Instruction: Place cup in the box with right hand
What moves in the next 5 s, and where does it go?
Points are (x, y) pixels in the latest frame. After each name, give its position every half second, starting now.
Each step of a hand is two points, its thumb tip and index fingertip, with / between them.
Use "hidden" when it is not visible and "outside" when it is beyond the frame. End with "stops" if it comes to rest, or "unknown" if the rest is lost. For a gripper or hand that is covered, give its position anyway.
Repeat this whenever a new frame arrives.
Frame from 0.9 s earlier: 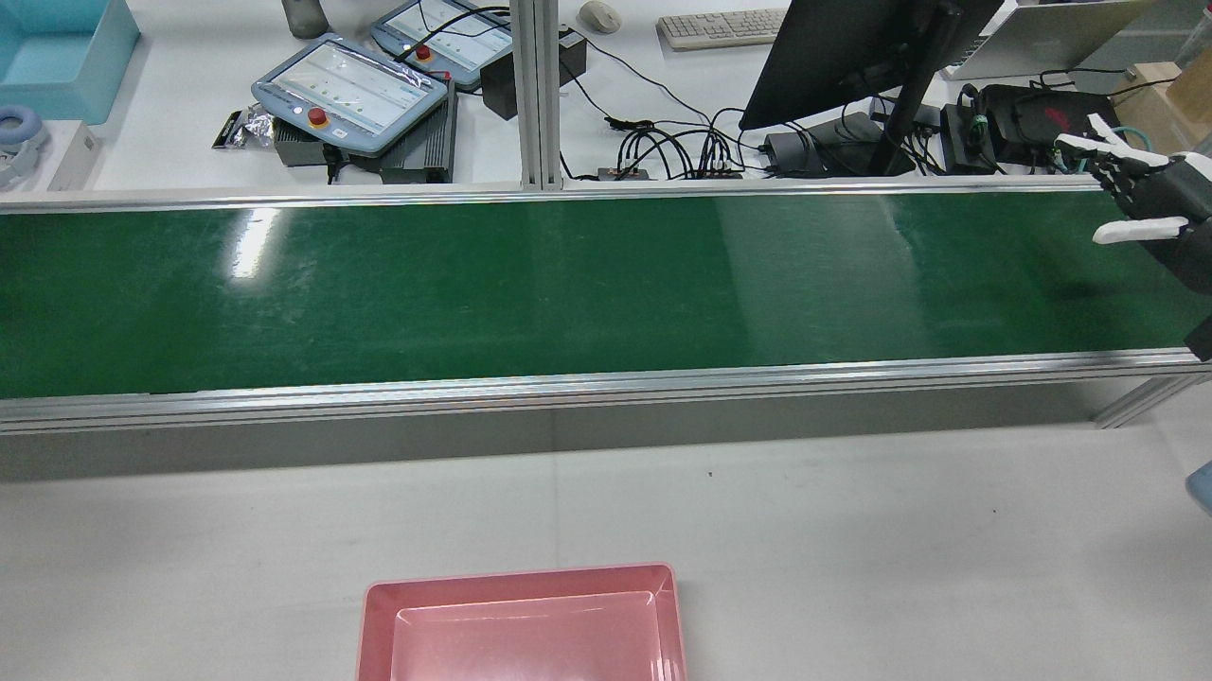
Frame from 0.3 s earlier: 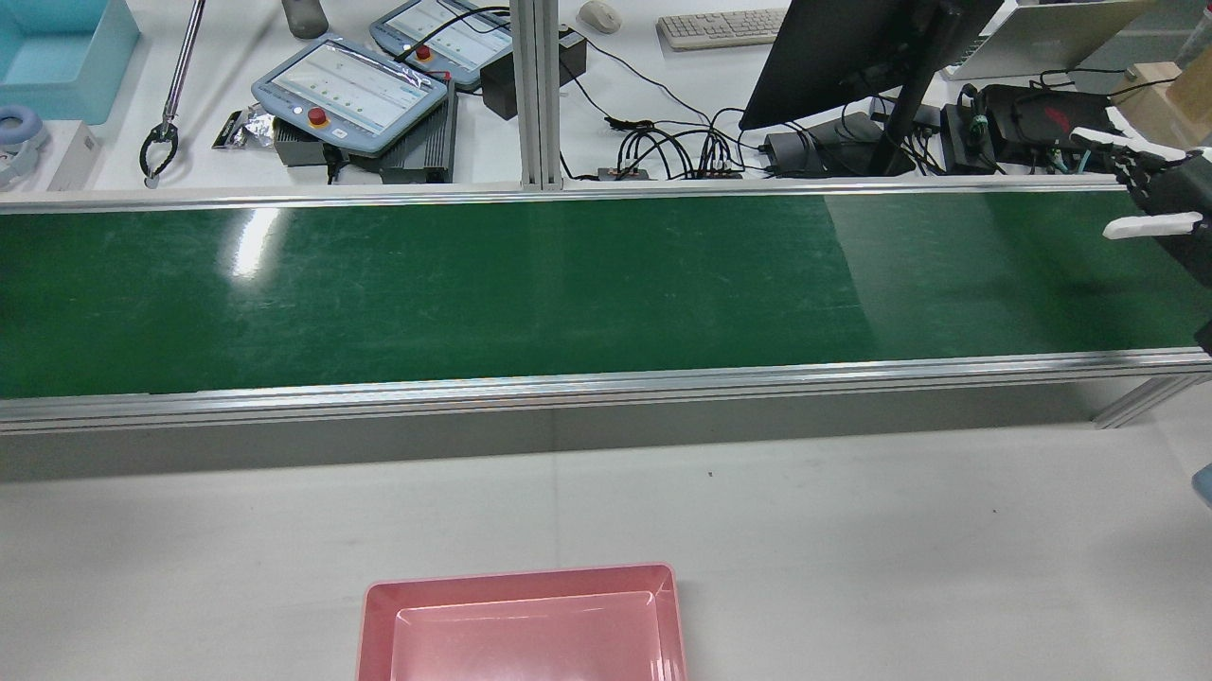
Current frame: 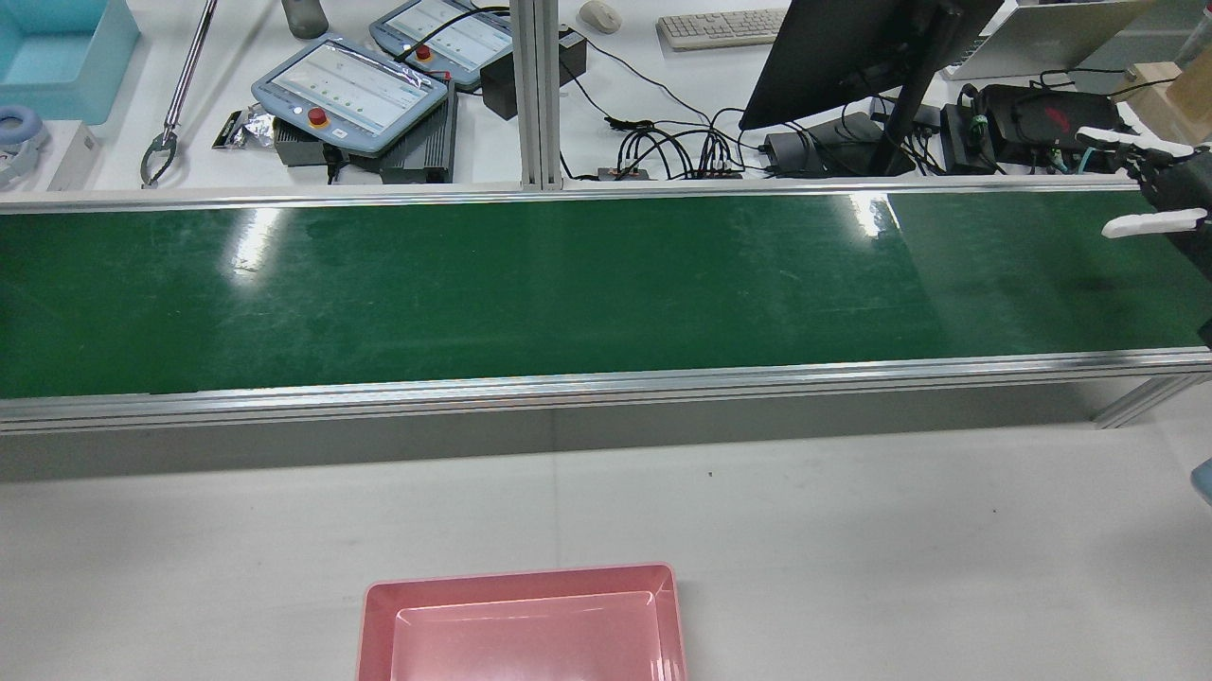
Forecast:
light blue plastic cup: hidden (106, 244) (187, 242) (310, 238) (435, 234) (555, 230) (673, 226) (783, 224) (886, 222) (987, 220) (1017, 218)
right robot hand: (1104, 231)/(1079, 129) (1101, 228)/(1077, 122) (1095, 225)/(1074, 121) (1087, 222)/(1069, 125) (1083, 224)/(1064, 129) (1089, 227)/(1061, 131) (1081, 239)/(1050, 142) (1065, 245)/(1039, 153) (1047, 253)/(1024, 162) (1032, 257)/(1006, 164) (989, 256)/(972, 177)

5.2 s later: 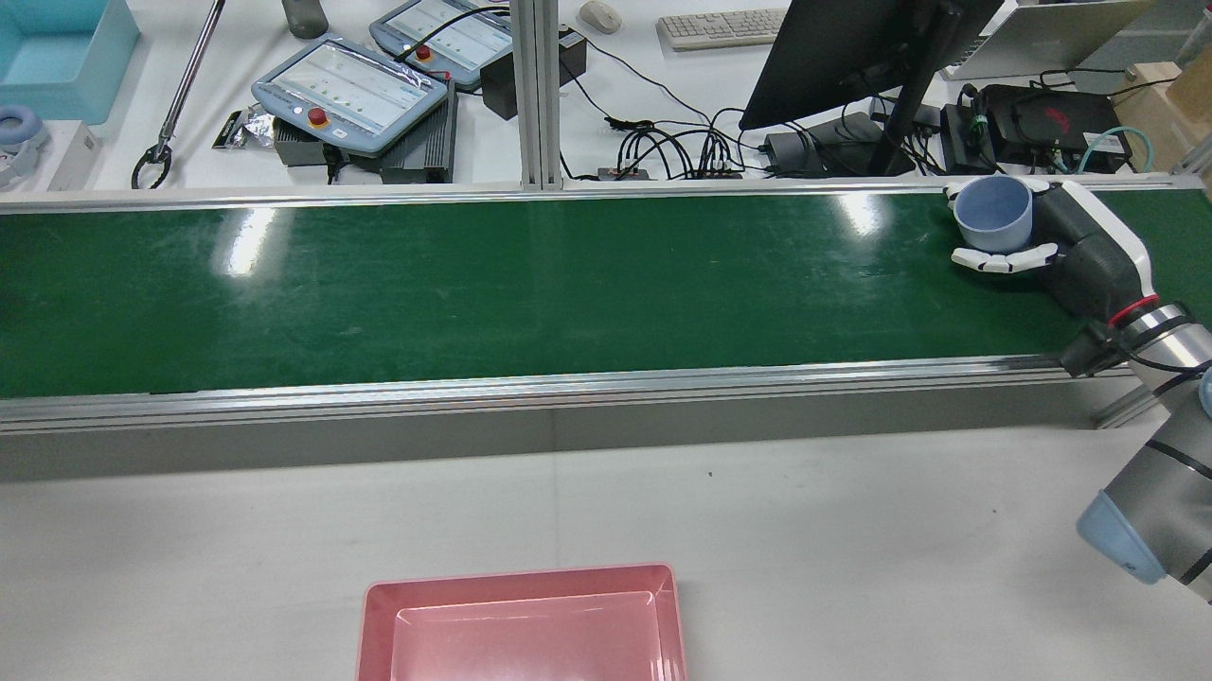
light blue plastic cup: (992, 216) (1052, 91) (1093, 30) (982, 124) (801, 290) (671, 487) (629, 556) (605, 608) (583, 679) (590, 679) (615, 679)
right robot hand: (953, 255)/(949, 191) (1013, 160)/(976, 146) (1044, 111)/(1008, 102) (953, 214)/(896, 155) (796, 376)/(713, 272) (674, 557)/(584, 460) (631, 628)/(528, 489) (619, 643)/(523, 451) (685, 523)/(591, 327) (866, 289)/(820, 148) (1078, 214)/(1060, 119)

